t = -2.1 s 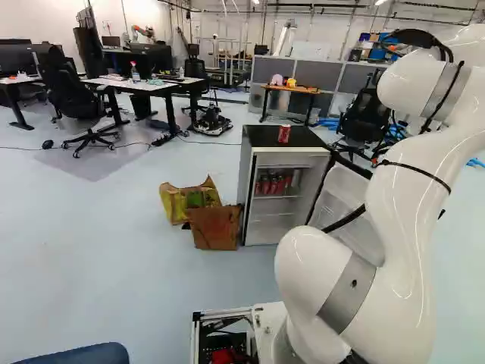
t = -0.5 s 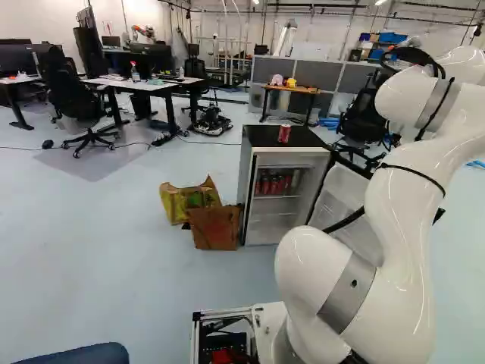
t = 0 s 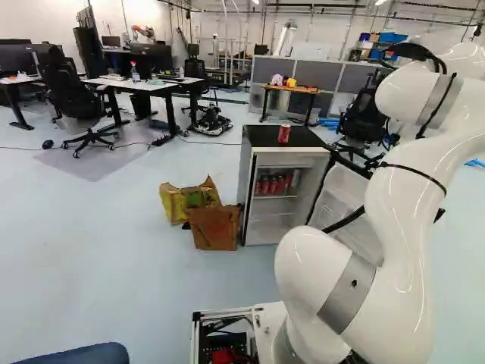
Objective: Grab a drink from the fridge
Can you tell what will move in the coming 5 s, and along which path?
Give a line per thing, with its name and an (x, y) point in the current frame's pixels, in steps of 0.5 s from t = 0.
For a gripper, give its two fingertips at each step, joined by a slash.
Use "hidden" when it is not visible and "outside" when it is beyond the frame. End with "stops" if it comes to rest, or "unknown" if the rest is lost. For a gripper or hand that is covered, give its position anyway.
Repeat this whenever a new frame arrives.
black mini fridge door: (352, 218) (351, 221) (347, 224) (341, 226) (332, 227) (323, 226) (314, 223) (306, 221) (300, 218) (295, 215) (290, 212)
robot's right gripper: (364, 178)/(395, 195) (362, 179)/(393, 196) (359, 180)/(391, 198) (355, 182)/(387, 199) (350, 184)/(382, 202) (344, 186)/(376, 205) (336, 189)/(369, 208) (326, 191)/(359, 209) (315, 191)/(348, 208) (305, 189)/(338, 204) (295, 185)/(327, 198)

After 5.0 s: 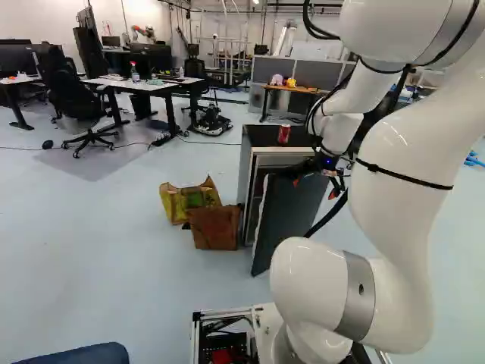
black mini fridge door: (290, 212) (289, 208) (287, 205) (287, 202) stops
robot's right gripper: (295, 185)/(327, 198) (286, 180)/(316, 190) (279, 173)/(308, 182) (274, 170)/(302, 178) (272, 168)/(300, 175) (272, 167)/(300, 171) (273, 167)/(300, 168) (273, 166)/(300, 167) (273, 164)/(300, 165) (273, 168)/(301, 169) (273, 168)/(301, 168)

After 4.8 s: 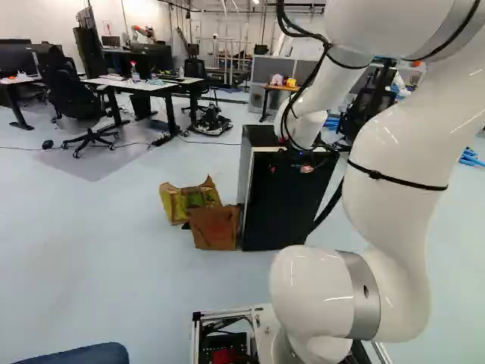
robot's right gripper: (273, 169)/(301, 170) (273, 166)/(302, 165) (273, 159)/(302, 157) (272, 147)/(300, 145) (270, 140)/(298, 139) (270, 135)/(298, 135) (273, 134)/(301, 136) (276, 136)/(303, 140) (274, 135)/(301, 138) (273, 133)/(299, 136) (272, 131)/(297, 134)

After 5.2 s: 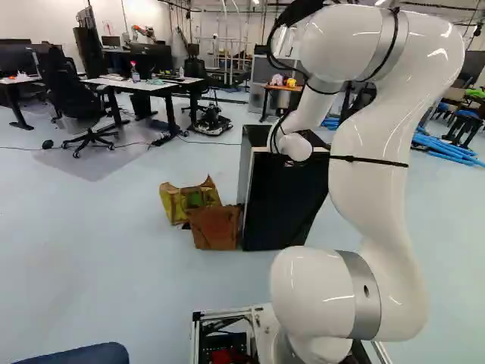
robot's right gripper: (271, 130)/(296, 133) (272, 129)/(297, 132) (273, 129)/(297, 132) (276, 129)/(293, 131) (280, 129)/(289, 130) (281, 123)/(290, 124) (282, 119)/(291, 121) (281, 120)/(290, 121) (277, 121)/(287, 123) (272, 125)/(283, 127) (266, 135)/(277, 136)

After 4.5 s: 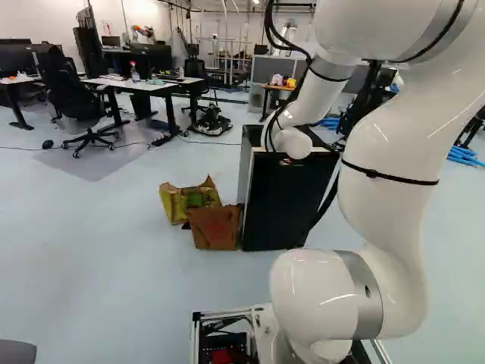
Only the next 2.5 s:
robot's right gripper: (272, 125)/(283, 127) (266, 135)/(277, 136) (261, 147)/(273, 148) (258, 158)/(271, 158) (257, 163)/(270, 163) (257, 163)/(270, 163)

